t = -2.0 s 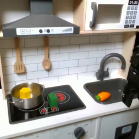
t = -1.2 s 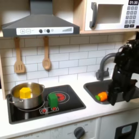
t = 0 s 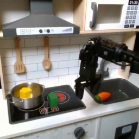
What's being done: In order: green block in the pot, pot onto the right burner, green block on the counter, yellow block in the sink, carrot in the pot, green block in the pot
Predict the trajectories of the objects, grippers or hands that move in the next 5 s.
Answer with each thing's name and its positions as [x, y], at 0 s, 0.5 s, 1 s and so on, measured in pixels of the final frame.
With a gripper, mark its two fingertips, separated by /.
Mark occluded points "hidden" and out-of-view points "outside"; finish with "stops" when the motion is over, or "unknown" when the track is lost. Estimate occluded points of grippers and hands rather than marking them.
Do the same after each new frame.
gripper: [81, 97]/[92, 93] [73, 97]/[85, 93] [65, 97]/[77, 92] [58, 96]/[71, 91] [57, 92]/[69, 89] [52, 91]/[65, 89] [49, 92]/[61, 89] [51, 90]/[63, 88] [48, 90]/[59, 87] [48, 92]/[59, 89] [49, 93]/[60, 91]

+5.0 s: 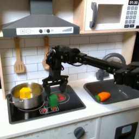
green block: [53, 100] [53, 100] [53, 100] [53, 100] [54, 101] [52, 94] [49, 83] [46, 75] [41, 77] [37, 82] [34, 89]
gripper: [49, 93]/[60, 91] [48, 97]/[60, 94] [48, 101]/[59, 98] [49, 103]/[58, 101] [50, 104]/[56, 103] [50, 95]/[56, 94] [47, 80]/[53, 79] [40, 78]/[46, 77] [34, 79]/[40, 78] [32, 84]/[38, 83] [28, 86]/[35, 85]

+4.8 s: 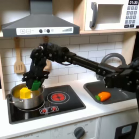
green block: [35, 85] [33, 95] [33, 97] [33, 97] [34, 98] [36, 99] [38, 99] [40, 99] [46, 98] [53, 97] [58, 97]
yellow hexagonal block: [25, 94] [25, 94] [25, 94] [25, 94] [26, 95] [27, 96] [29, 96] [31, 96] [38, 95] [46, 94] [51, 93]
steel pot: [27, 96] [27, 96] [27, 96] [27, 96] [29, 97] [30, 97] [32, 98] [35, 98] [42, 97] [49, 96] [54, 95]
gripper: [30, 86]/[35, 85] [25, 87]/[36, 86] [25, 89]/[37, 87] [27, 93]/[37, 91] [34, 93]/[35, 93] [39, 92]/[39, 92] [44, 93]/[44, 93] [46, 93]/[46, 93] [51, 93]/[51, 93] [58, 92]/[58, 92] [65, 92]/[65, 92]

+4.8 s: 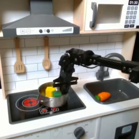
green block: [57, 97] [59, 97] [61, 97] [62, 97] [62, 97] [62, 97] [63, 97] [63, 97] [64, 97] [65, 94] [68, 84]
yellow hexagonal block: [50, 93] [53, 93] [55, 93] [57, 93] [57, 93] [57, 93] [57, 93] [57, 93] [57, 93] stops
steel pot: [53, 95] [56, 95] [58, 95] [60, 95] stops
gripper: [63, 92]/[63, 92] [68, 92]/[68, 92] [69, 93]/[69, 93] [60, 88]/[67, 87] [54, 89]/[66, 88] [54, 90]/[66, 89] [57, 96]/[68, 95] [58, 96]/[69, 95] [60, 97]/[66, 96] [62, 94]/[67, 93] [62, 81]/[68, 81]

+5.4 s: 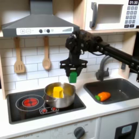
green block: [73, 77] [83, 78] [91, 83] [90, 88] [90, 93] [89, 95] [89, 98] stops
gripper: [70, 74]/[75, 74] [79, 75]/[85, 74] [86, 81]/[92, 80] [85, 86]/[91, 85] [85, 91]/[91, 90] [85, 93]/[91, 92] [82, 94]/[93, 92] [78, 83]/[89, 82] [67, 77]/[78, 76] [60, 78]/[70, 77] [56, 84]/[66, 82]

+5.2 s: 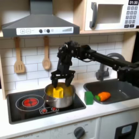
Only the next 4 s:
yellow hexagonal block: [58, 93] [58, 93] [58, 93] [58, 93] [58, 93] [60, 92] [63, 88] [67, 79] [76, 71]
gripper: [55, 86]/[65, 85] [53, 89]/[63, 87] [53, 90]/[63, 89] [53, 92]/[63, 90] [54, 93]/[62, 92] [55, 93]/[63, 92] [59, 86]/[66, 85] [63, 75]/[70, 74] [72, 69]/[79, 68]

